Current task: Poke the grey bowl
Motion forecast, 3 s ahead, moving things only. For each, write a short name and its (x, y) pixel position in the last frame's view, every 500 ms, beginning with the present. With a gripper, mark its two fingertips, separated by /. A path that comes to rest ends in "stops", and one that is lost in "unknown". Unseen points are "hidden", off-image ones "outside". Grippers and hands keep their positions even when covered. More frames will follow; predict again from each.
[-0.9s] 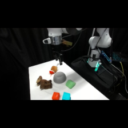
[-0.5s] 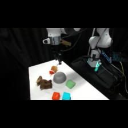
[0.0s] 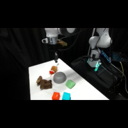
gripper: (55, 60)/(57, 62) (55, 66)/(55, 66) (56, 71)/(56, 71) (58, 73)/(58, 73) (57, 73)/(57, 73) (57, 66)/(58, 67) (57, 59)/(58, 63)

